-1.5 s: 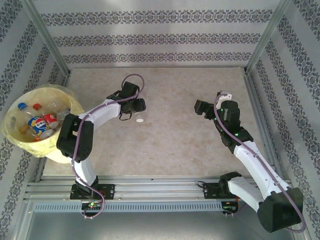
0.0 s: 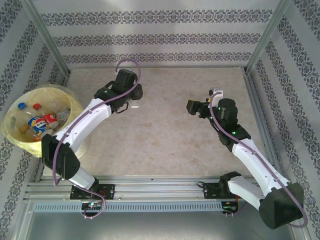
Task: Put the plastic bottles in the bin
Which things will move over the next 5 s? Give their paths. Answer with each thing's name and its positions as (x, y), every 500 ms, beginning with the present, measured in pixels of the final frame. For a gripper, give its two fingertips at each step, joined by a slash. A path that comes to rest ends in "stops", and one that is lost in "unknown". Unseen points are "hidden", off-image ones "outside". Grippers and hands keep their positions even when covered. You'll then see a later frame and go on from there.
clear plastic bottle with white label: (130, 90) (94, 85) (58, 80) (45, 84) (47, 95) (49, 106) hidden hidden hidden (50, 109) (50, 109)
robot's left gripper: (130, 91)/(138, 90) (104, 83)/(114, 81) (56, 82)/(66, 77) (37, 96)/(42, 87) (37, 112)/(43, 93) (39, 103)/(49, 84) (45, 110)/(57, 93) (42, 101)/(55, 84) (86, 82)/(106, 75) (117, 85)/(137, 87) (99, 103)/(118, 103)
robot's right gripper: (190, 100)/(206, 100) (174, 100)/(189, 95) (170, 99)/(184, 93) (169, 99)/(184, 92) (167, 96)/(182, 90) (166, 96)/(181, 89) (165, 97)/(179, 90) (165, 97)/(179, 91) (174, 94)/(191, 89) (206, 93)/(225, 95) (220, 111)/(238, 117)

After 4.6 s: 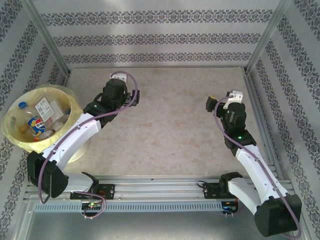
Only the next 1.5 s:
robot's left gripper: (115, 90)/(135, 92) (94, 105)/(113, 104) (94, 110)/(113, 110) (94, 117)/(111, 117)
robot's right gripper: (212, 97)/(231, 101) (218, 111)/(235, 115) (208, 110)/(225, 111) (208, 109)/(225, 110)

